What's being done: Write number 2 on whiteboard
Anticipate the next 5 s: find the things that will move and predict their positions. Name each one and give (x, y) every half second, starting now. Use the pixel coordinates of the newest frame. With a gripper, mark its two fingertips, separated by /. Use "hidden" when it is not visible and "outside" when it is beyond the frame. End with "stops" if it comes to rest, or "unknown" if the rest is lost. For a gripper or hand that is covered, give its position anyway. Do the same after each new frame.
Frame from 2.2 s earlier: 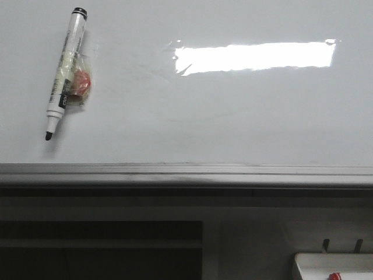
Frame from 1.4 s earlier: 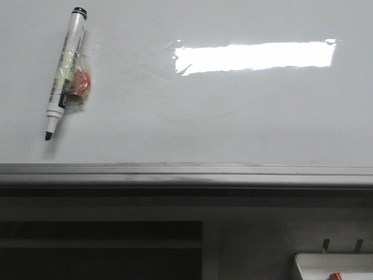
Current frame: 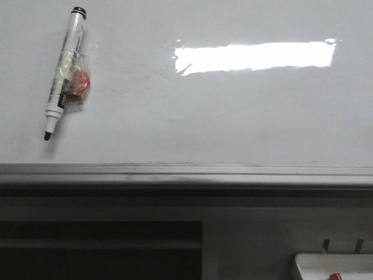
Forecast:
white marker with taped red magnet: (66, 75) (66, 75) (66, 75) (80, 69) (114, 54) (137, 50) (140, 50) (139, 38) (136, 18) (151, 11) (171, 6)
left gripper: outside outside (33, 95)/(21, 97) (85, 110)/(59, 102) (98, 112)/(78, 92) (113, 113)/(96, 89) (115, 113)/(98, 88) (82, 82)/(65, 65) (25, 30)/(11, 25) outside outside
right gripper: outside outside outside outside outside (219, 7)/(236, 3) (167, 20)/(187, 19) (135, 19)/(154, 20) (139, 3)/(154, 3) outside outside

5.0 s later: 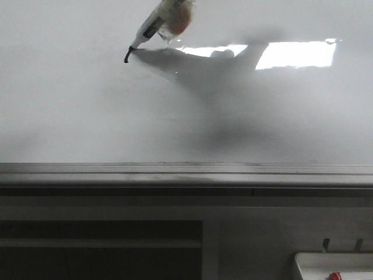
white marker with taped red magnet: (171, 6) (217, 26) (191, 77) (215, 89) (193, 59) (133, 18) (128, 10) (45, 30) (30, 60) (33, 82) (33, 82)
left gripper: outside outside outside outside outside (132, 92)/(103, 59) (129, 85)/(99, 60) (61, 85)/(40, 87) (57, 99)/(27, 106) (65, 104)/(26, 114) (58, 82)/(17, 102)
right gripper: outside (221, 5)/(234, 6) (193, 58)/(207, 60) (220, 70)/(233, 72) outside outside outside outside outside outside outside

